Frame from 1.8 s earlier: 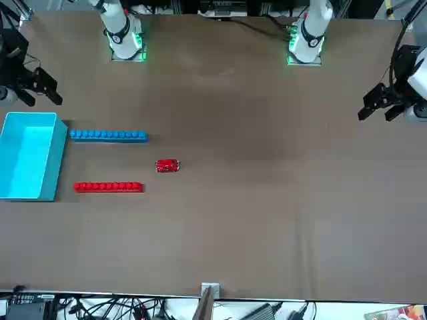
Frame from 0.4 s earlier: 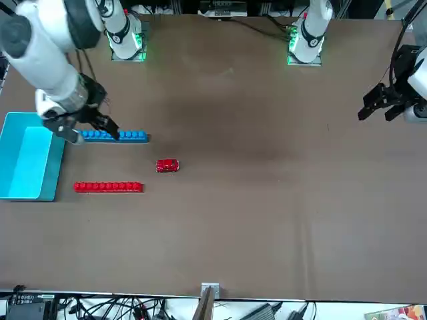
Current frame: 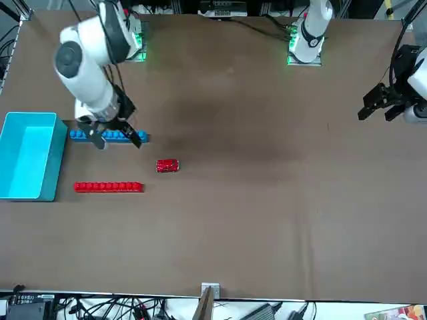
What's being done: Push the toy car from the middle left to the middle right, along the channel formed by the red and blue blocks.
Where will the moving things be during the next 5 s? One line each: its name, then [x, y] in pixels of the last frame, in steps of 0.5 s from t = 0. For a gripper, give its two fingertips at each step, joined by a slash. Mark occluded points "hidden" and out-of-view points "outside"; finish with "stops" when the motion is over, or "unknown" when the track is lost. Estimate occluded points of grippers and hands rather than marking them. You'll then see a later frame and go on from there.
left gripper: [138, 147]/[141, 145] [153, 159]/[156, 158] [156, 171]/[160, 169] [156, 173]/[161, 173] [156, 175]/[161, 175] [156, 176]/[161, 175] [156, 176]/[161, 175] [156, 175]/[161, 175] [157, 175]/[162, 175] [158, 175]/[163, 174] [161, 174]/[165, 174]

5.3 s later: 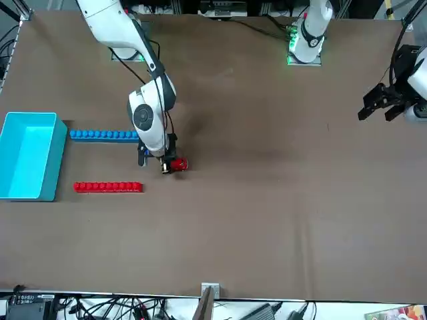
red toy car: [176, 165] [180, 165] [182, 165] [184, 165] [184, 165] [185, 165] [187, 165] [188, 165] [189, 165] [183, 164] [151, 167]
left gripper: [164, 174]/[168, 173] [168, 173]/[172, 173] [170, 173]/[174, 173] [171, 173]/[176, 173] [172, 173]/[176, 173] [173, 173]/[177, 173] [174, 173]/[179, 173] [176, 174]/[181, 174] [178, 177]/[183, 177] stops

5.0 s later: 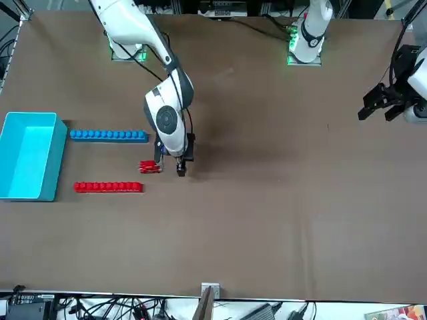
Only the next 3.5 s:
red toy car: [151, 167] [109, 171] [74, 174] stops
left gripper: [179, 176]/[183, 176] [176, 174]/[180, 174] [172, 171]/[176, 171] [160, 165]/[164, 163] [134, 153]/[138, 150] [114, 140]/[119, 137] [79, 131]/[96, 130] [50, 123]/[77, 123]

